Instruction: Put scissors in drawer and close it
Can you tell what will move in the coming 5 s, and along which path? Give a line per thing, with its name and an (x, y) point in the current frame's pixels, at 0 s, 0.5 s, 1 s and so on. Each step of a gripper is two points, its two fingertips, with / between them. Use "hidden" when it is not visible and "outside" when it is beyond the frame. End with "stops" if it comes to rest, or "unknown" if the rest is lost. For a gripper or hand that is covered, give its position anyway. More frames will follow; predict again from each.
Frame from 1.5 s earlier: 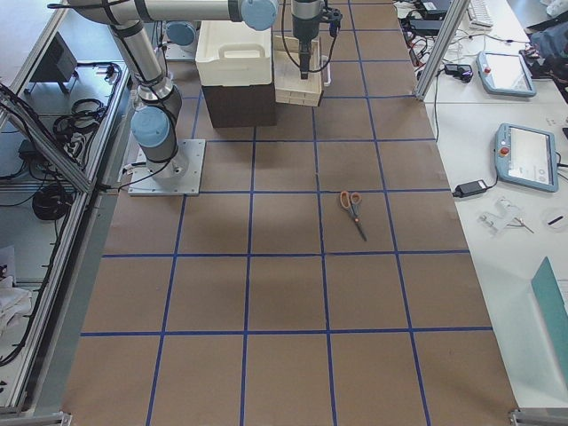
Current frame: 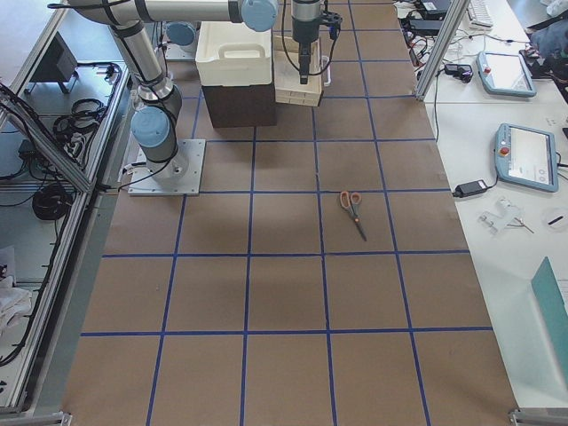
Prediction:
left gripper: (304, 83)/(304, 73) (307, 87)/(305, 76) (310, 90)/(306, 79) (314, 97)/(306, 85) (321, 113)/(302, 98) (330, 142)/(303, 128) (346, 173)/(316, 164) (363, 196)/(333, 193) (365, 201)/(338, 202) (366, 205)/(341, 211) (366, 210)/(341, 216)

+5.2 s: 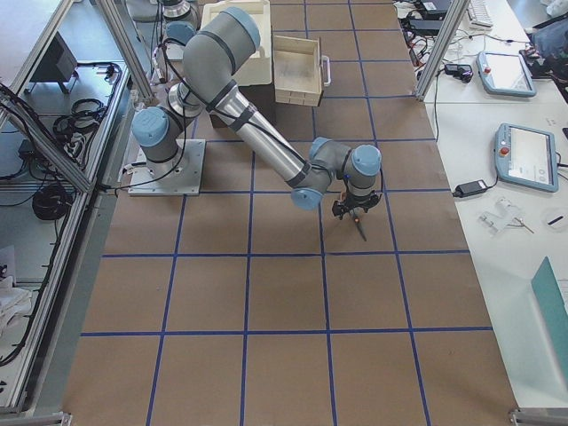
orange-handled scissors: (353, 210) (355, 209) (357, 208) (358, 197) (354, 157) (345, 106) (322, 70) (307, 60) (298, 59) (294, 62) (292, 66)
left gripper: (366, 212)/(341, 218) (365, 212)/(347, 217) (364, 212)/(353, 216) (362, 202)/(357, 204) (358, 162)/(353, 164) (348, 112)/(342, 112) (324, 77)/(318, 76) (310, 66)/(303, 66) (300, 65)/(294, 64) stops

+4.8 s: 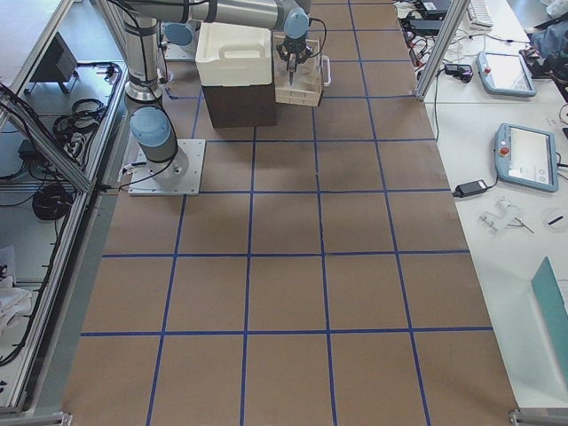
left gripper: (295, 69)/(289, 68) (305, 63)/(294, 60) (316, 58)/(299, 51) (322, 61)/(305, 52) (322, 71)/(312, 62) (323, 82)/(319, 72) (321, 85)/(321, 75) (318, 82)/(318, 71) (314, 78)/(314, 68) (313, 81)/(313, 71) (312, 84)/(312, 73)
right gripper: outside outside outside outside outside (356, 56)/(354, 46) (353, 62)/(351, 52) (347, 72)/(345, 62) (341, 82)/(340, 72) (337, 80)/(336, 70) (333, 78)/(332, 68)

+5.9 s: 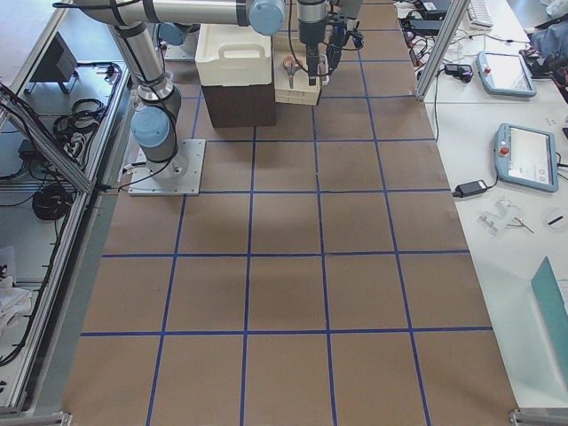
orange-handled scissors: (291, 69) (286, 68) (281, 68) (277, 67) hidden hidden hidden hidden hidden hidden hidden
wooden drawer with white handle: (296, 70) (291, 69) (286, 68) (282, 68) (277, 68) (272, 68) (269, 68) (269, 68) (269, 68) (266, 68) (263, 68)
right gripper: (329, 75)/(328, 66) (325, 72)/(324, 63) (320, 68)/(319, 60) (315, 66)/(314, 58) (310, 65)/(309, 57) (305, 63)/(305, 55) (301, 62)/(301, 54) (297, 61)/(297, 53) (293, 59)/(293, 51) (289, 55)/(289, 47) (286, 53)/(286, 45)

